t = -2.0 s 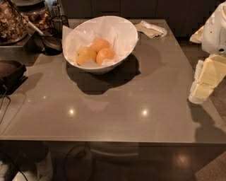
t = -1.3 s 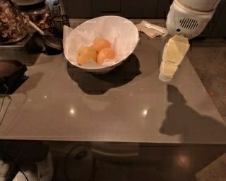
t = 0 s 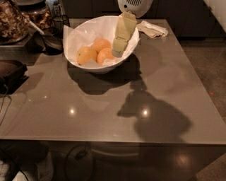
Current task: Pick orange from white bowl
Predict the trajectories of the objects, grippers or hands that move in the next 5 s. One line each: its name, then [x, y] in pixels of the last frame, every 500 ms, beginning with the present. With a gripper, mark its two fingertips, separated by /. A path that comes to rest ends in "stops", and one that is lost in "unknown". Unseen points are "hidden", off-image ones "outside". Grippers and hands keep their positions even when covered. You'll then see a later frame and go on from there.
robot gripper: [117, 55]/[125, 18] [109, 52]/[119, 17] [101, 50]/[115, 18] [95, 49]/[114, 21] [94, 50]/[117, 25] [95, 51]/[116, 30] [95, 52]/[115, 35] [95, 54]/[113, 39] [95, 56]/[113, 41] [95, 57]/[112, 44] [96, 59]/[113, 46]

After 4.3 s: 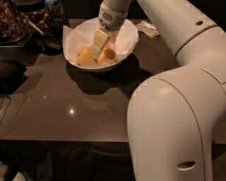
orange: [106, 57] [106, 57] [106, 57] [106, 57] [106, 56] [107, 55] [106, 56] [107, 55] [107, 54] [106, 53] [105, 51]
robot gripper: [95, 57]/[112, 43] [95, 59]/[113, 45] [97, 61]/[114, 48] [98, 63]/[115, 51] [99, 64]/[116, 53] [101, 63]/[115, 54] [101, 63]/[114, 53] [100, 62]/[113, 51] [100, 61]/[112, 49] [100, 60]/[110, 48] [99, 59]/[109, 46]

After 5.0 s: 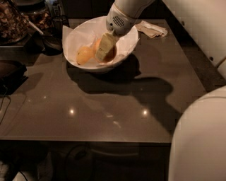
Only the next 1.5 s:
orange: [105, 51] [105, 51] [105, 49] [109, 56]
robot gripper: [99, 59]/[109, 46] [99, 60]/[109, 44] [98, 60]/[108, 42] [101, 68]/[110, 47]

